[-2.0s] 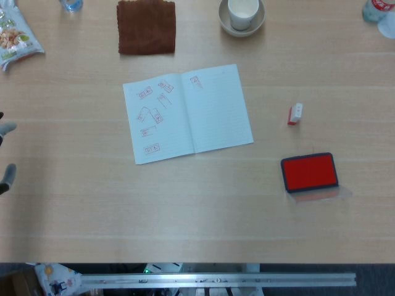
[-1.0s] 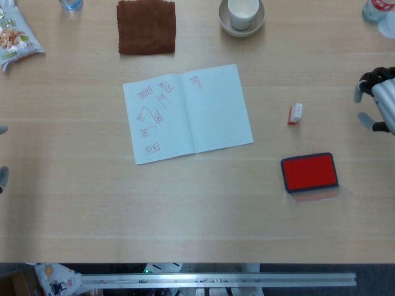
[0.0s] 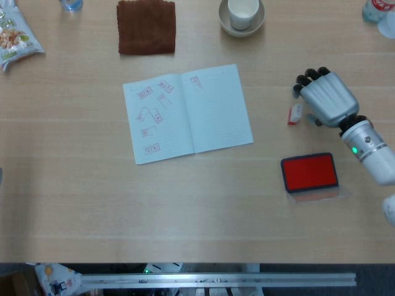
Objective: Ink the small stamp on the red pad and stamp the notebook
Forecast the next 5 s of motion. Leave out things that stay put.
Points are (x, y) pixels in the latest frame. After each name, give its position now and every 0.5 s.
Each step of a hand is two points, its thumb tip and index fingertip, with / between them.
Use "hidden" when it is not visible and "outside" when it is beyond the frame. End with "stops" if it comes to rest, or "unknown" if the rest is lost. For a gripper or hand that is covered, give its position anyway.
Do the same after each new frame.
small white and red stamp: (295, 114) (294, 114) (293, 115) (292, 115) (291, 116) (291, 118) (302, 138) (307, 164) (305, 169) stops
right robot hand: (309, 117)/(296, 96) (300, 119)/(288, 100) (299, 120)/(289, 103) (297, 119)/(289, 104) (295, 117)/(289, 107) (296, 119)/(291, 110) (307, 139)/(302, 130) (313, 166)/(305, 157) (310, 171)/(301, 162) stops

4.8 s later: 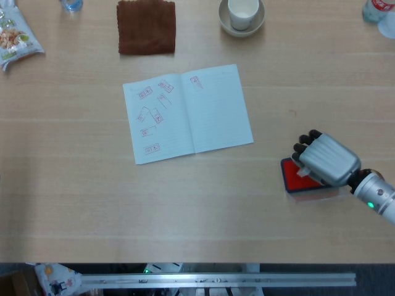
small white and red stamp: (305, 171) (304, 170) (280, 151) (256, 136) (238, 133) (237, 132) (237, 132) (237, 132) (246, 124) (275, 113) (300, 114)
right robot hand: (310, 173)/(300, 165) (310, 172)/(301, 163) (285, 153)/(279, 144) (262, 137)/(256, 128) (243, 134)/(237, 126) (242, 134)/(234, 125) (241, 133)/(234, 125) (241, 133)/(234, 124) (251, 125)/(245, 117) (279, 114)/(275, 106) (305, 115)/(299, 107)

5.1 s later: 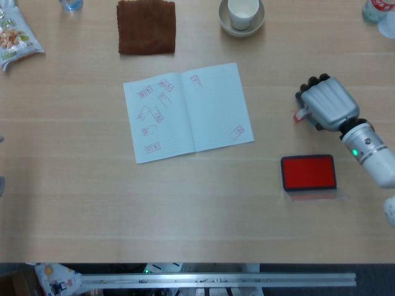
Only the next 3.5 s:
small white and red stamp: (302, 115) (300, 114) (301, 113) (298, 109) stops
left robot hand: (2, 178)/(2, 138) (1, 179)/(1, 140) (2, 179)/(2, 139) (2, 179)/(1, 139) (2, 177)/(2, 136) (5, 171)/(5, 131) (7, 167)/(7, 126) (7, 165)/(7, 124)
right robot hand: (307, 116)/(301, 108) (305, 115)/(299, 107) (305, 115)/(300, 105) (307, 114)/(299, 101) (310, 111)/(298, 96) outside outside outside

